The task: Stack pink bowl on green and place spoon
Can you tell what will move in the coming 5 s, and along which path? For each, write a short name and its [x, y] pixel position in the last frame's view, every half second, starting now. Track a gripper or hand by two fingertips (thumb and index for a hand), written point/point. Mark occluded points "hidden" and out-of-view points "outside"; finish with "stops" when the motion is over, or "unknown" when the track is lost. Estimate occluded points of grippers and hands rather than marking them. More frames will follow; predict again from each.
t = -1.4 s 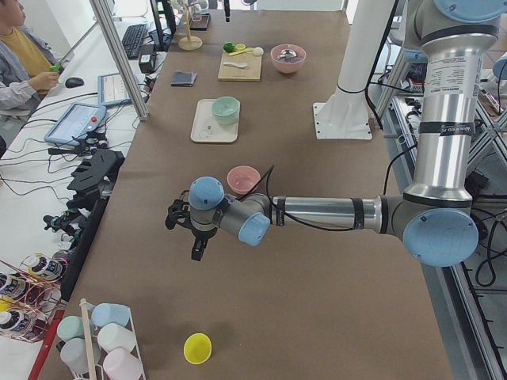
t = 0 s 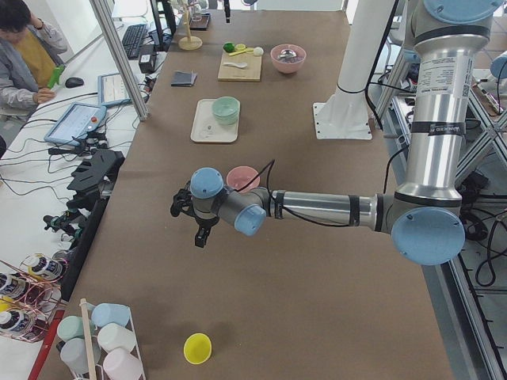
small pink bowl: [243, 180] [243, 180] [243, 180] [243, 177] [241, 167] [239, 157] [236, 141] [231, 121] [226, 102] stops
left gripper: [199, 247]/[200, 243] [209, 229]/[211, 224] [220, 211]/[221, 205] [228, 195]/[229, 189] [229, 186]/[230, 180] [231, 176]/[232, 171] [230, 159]/[231, 155] [228, 137]/[229, 133] [225, 114]/[226, 110] [221, 123]/[222, 118] [217, 138]/[218, 134]
right gripper: [227, 22]/[227, 21] [229, 27]/[229, 25] [230, 31]/[230, 29] [230, 35]/[230, 33] [230, 38]/[230, 36] [229, 41]/[229, 38] [230, 47]/[230, 44] [231, 55]/[231, 53] [232, 63]/[232, 61] [228, 71]/[228, 69] [222, 78]/[223, 77]
human hand on the right: [32, 21]/[29, 15] [32, 22]/[28, 16] [31, 23]/[28, 17] [31, 24]/[28, 19] [35, 29]/[32, 23] [39, 33]/[36, 27] [41, 35]/[38, 29] stops

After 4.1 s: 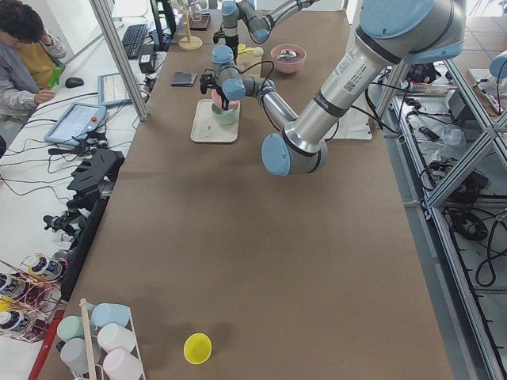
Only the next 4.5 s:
white spoon: [236, 65] hidden hidden hidden hidden [219, 102] stops
left gripper: [225, 110]/[226, 106] [220, 126]/[221, 121] [216, 141]/[217, 136] [213, 153]/[214, 149] [211, 163]/[212, 158] [209, 172]/[211, 168] [212, 202]/[212, 198] [207, 228]/[208, 224] [199, 252]/[200, 248] [196, 248]/[197, 244]
right gripper: [232, 65]/[232, 63] [227, 72]/[227, 70] [221, 80]/[222, 78] [218, 76]/[220, 74] [216, 62]/[220, 59] [214, 48]/[219, 45] [223, 33]/[226, 31] [229, 26]/[230, 25] [232, 22]/[232, 21] [232, 21]/[232, 19]
human hand on the left: [49, 91]/[55, 94] [49, 91]/[55, 94] [49, 91]/[55, 94] [48, 90]/[54, 93] [46, 88]/[52, 92] [44, 87]/[50, 91] [21, 52]/[19, 47] [23, 45]/[18, 37] [35, 50]/[29, 43] [32, 35]/[29, 28]
human hand on the right: [44, 37]/[41, 31] [43, 36]/[41, 29] [43, 35]/[41, 28] [44, 40]/[43, 35] [47, 52]/[49, 51] [49, 63]/[54, 66] [58, 67]/[60, 70] stops

